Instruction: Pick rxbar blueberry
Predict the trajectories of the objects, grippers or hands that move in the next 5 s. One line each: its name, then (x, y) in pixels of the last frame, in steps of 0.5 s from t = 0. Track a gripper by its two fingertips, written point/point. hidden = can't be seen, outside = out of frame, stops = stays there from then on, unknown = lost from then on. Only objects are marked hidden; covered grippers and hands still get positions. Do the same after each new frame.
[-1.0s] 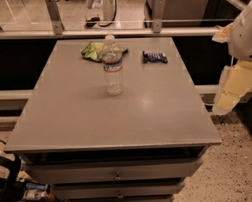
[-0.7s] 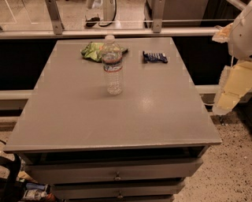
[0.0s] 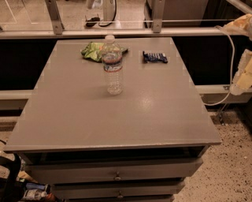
robot gripper: (234, 92)/(223, 30) (232, 79)/(225, 25) (227, 66)/(237, 13) (221, 63)/(232, 13) (206, 57)/(219, 14) (192, 55)/(208, 18) (181, 57)/(196, 24) (170, 59)/(184, 30) (161, 61)/(173, 34) (158, 65)/(169, 41) (156, 66)/(165, 45)

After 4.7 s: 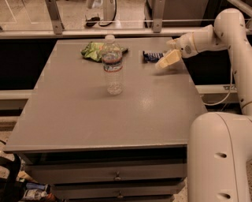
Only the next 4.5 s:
blue RXBAR snack bar: (155, 57) (155, 57) (155, 57) (155, 57) (156, 55) (156, 55) (156, 55) (155, 53) (157, 48) (158, 44)
robot gripper: (157, 67)/(167, 43) (155, 65)/(164, 46) (153, 64)/(161, 49) (154, 62)/(160, 50) (155, 58)/(159, 51) (155, 58)/(159, 51) (155, 58)/(159, 51) (156, 55)/(159, 48) (158, 49)/(161, 42) (160, 46)/(163, 36)

